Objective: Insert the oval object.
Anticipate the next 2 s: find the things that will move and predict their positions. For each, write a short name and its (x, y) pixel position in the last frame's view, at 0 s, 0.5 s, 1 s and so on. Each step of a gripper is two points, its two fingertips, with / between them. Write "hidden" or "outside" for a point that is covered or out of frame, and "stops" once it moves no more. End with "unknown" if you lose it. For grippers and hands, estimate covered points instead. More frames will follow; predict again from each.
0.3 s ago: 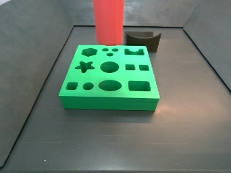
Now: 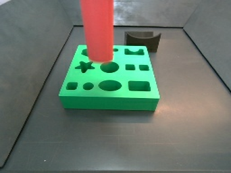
red oval peg: (98, 27) (104, 43) (111, 56) (114, 65) (113, 72)
robot gripper: outside outside (95, 44)/(127, 43) (99, 57)/(129, 56) (99, 65)/(128, 64)

